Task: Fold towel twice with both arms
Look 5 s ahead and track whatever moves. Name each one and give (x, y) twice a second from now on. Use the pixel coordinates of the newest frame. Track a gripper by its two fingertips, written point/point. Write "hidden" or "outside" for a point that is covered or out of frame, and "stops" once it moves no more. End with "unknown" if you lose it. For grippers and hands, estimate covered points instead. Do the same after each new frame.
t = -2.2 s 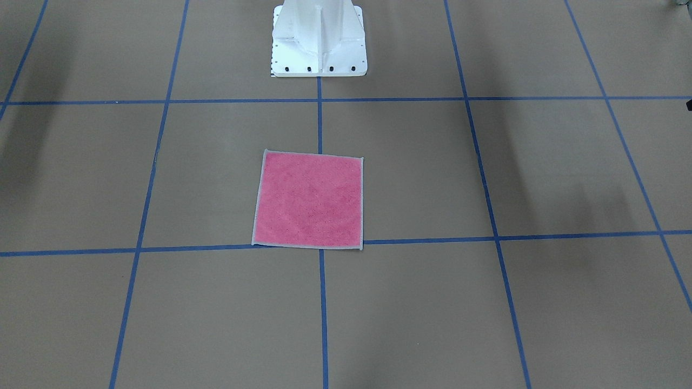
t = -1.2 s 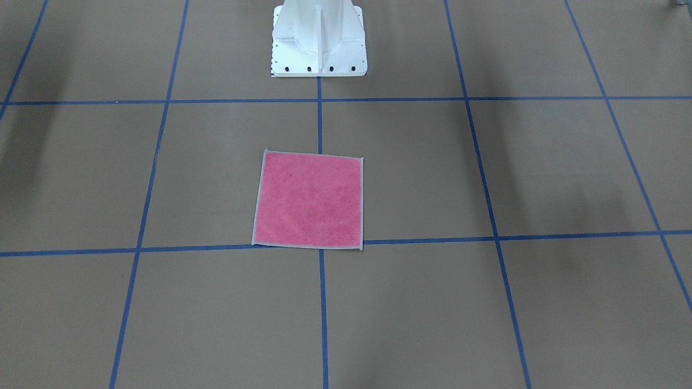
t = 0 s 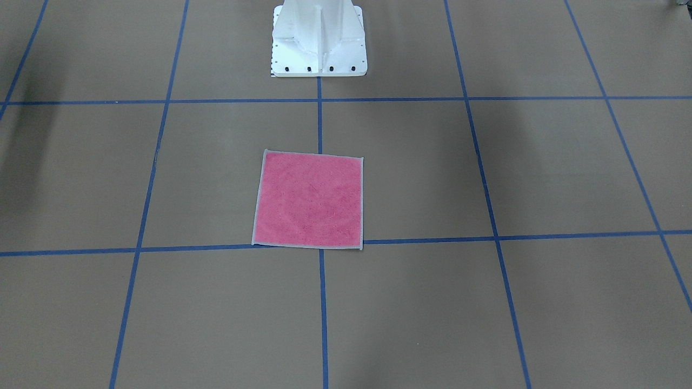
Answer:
robot's left gripper: outside outside/(670, 155) (601, 176)/(561, 160) (519, 171)/(481, 162) (458, 159)/(423, 153) (444, 157)/(409, 152) (437, 156)/(404, 155) (419, 153)/(389, 153) stops
robot's right gripper: outside outside outside (57, 159)/(17, 168) (160, 172)/(126, 173) (232, 164)/(207, 160) (264, 153)/(243, 146) (281, 155)/(261, 145) (279, 161)/(259, 151) (277, 162)/(265, 155) (273, 161)/(267, 158)

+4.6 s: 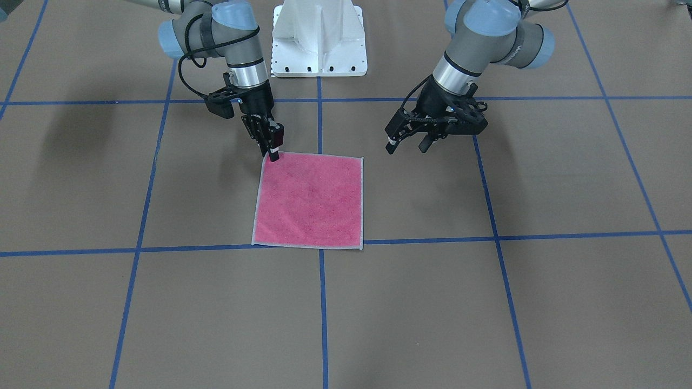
robot's left gripper: (420, 152)/(389, 153) (420, 152)/(389, 152) (412, 148)/(382, 149) (392, 155)/(363, 157) (373, 162)/(350, 167) (370, 160)/(348, 166) (369, 160)/(347, 166) (367, 163)/(347, 169) (366, 164)/(346, 170) (361, 163)/(341, 168) (361, 163)/(341, 167)

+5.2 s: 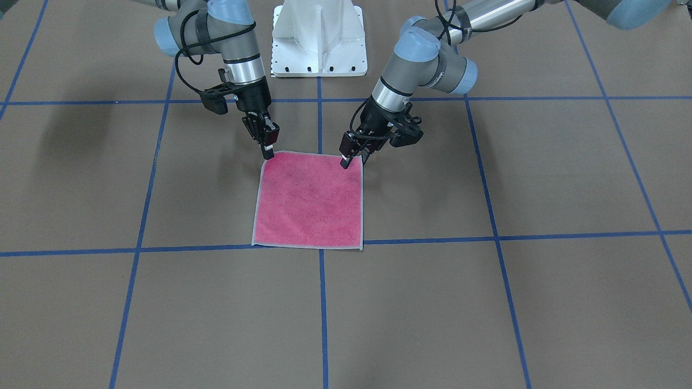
robot's left gripper: (360, 164)/(342, 168) (358, 165)/(346, 168) (358, 165)/(347, 167) (356, 165)/(348, 167) (362, 162)/(356, 163) stops

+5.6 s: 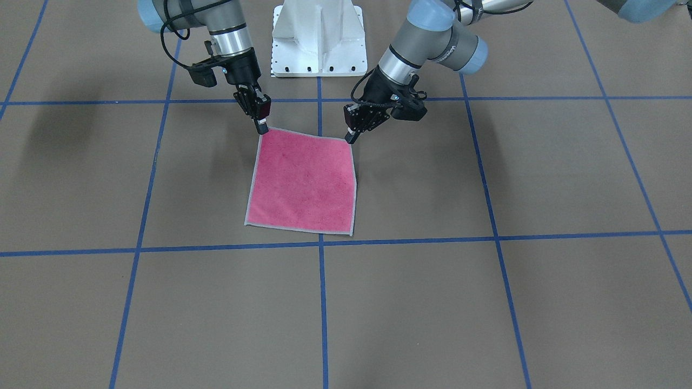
pink and grey towel: (304, 183) (303, 184) (301, 186) (300, 194) (298, 201) stops
robot's left gripper: (347, 143)/(347, 143) (346, 142)/(346, 142) (343, 159)/(343, 159) (339, 186)/(339, 186) (343, 198)/(343, 198) (341, 207)/(340, 207) (344, 215)/(341, 215) (361, 210)/(331, 213) (363, 200)/(331, 202) (361, 193)/(331, 196) (355, 188)/(328, 191)
robot's right gripper: (264, 134)/(264, 134) (267, 129)/(267, 129) (267, 152)/(267, 152) (253, 174)/(253, 174) (247, 198)/(247, 198) (246, 204)/(245, 204) (250, 208)/(246, 205) (252, 216)/(231, 202) (223, 201)/(187, 190) (158, 191)/(111, 188) (133, 189)/(83, 189)

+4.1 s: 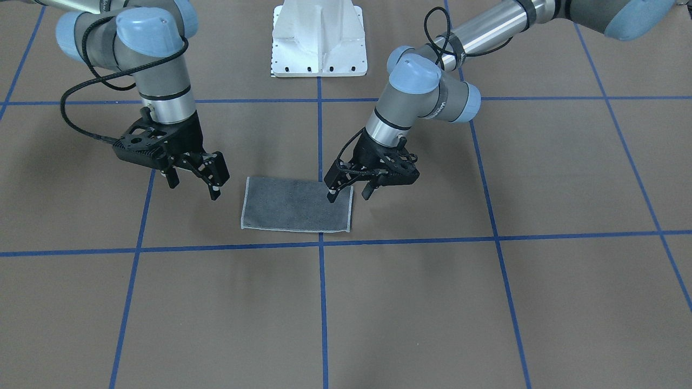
robot's left gripper: (363, 199)/(331, 202) (361, 193)/(332, 196) (354, 187)/(328, 191) (355, 187)/(329, 190) (353, 191)/(331, 194) (352, 192)/(333, 194) (352, 192)/(334, 194) (347, 193)/(338, 195) (351, 193)/(342, 194) (350, 193)/(344, 194) (352, 192)/(351, 192)
robot's right gripper: (216, 199)/(178, 188) (149, 190)/(100, 189) (132, 189)/(82, 189) stops

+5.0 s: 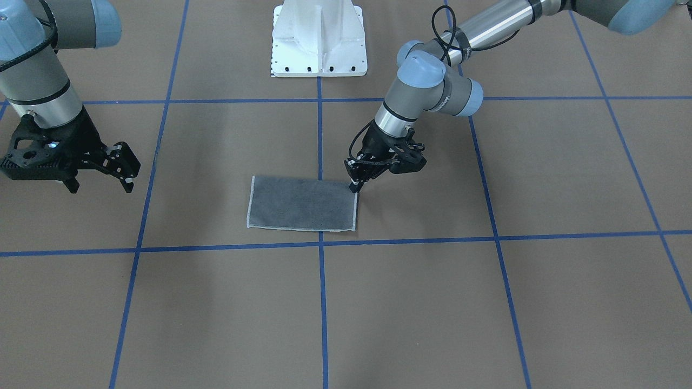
pink and grey towel: (303, 204) (329, 202) (355, 199) (358, 199) (348, 197) (337, 194) (330, 193) stops
robot's left gripper: (353, 192)/(353, 192) (397, 185)/(397, 185) (409, 189)/(409, 189) (404, 192)/(404, 192) (358, 190)/(358, 190) (320, 177)/(320, 177) (311, 173)/(310, 173) (315, 171)/(293, 170) (345, 165)/(305, 160) (465, 169)/(422, 163) (631, 162)/(582, 150)
robot's right gripper: (129, 190)/(79, 190) (107, 190)/(55, 192) (14, 181)/outside outside outside outside outside outside outside outside outside

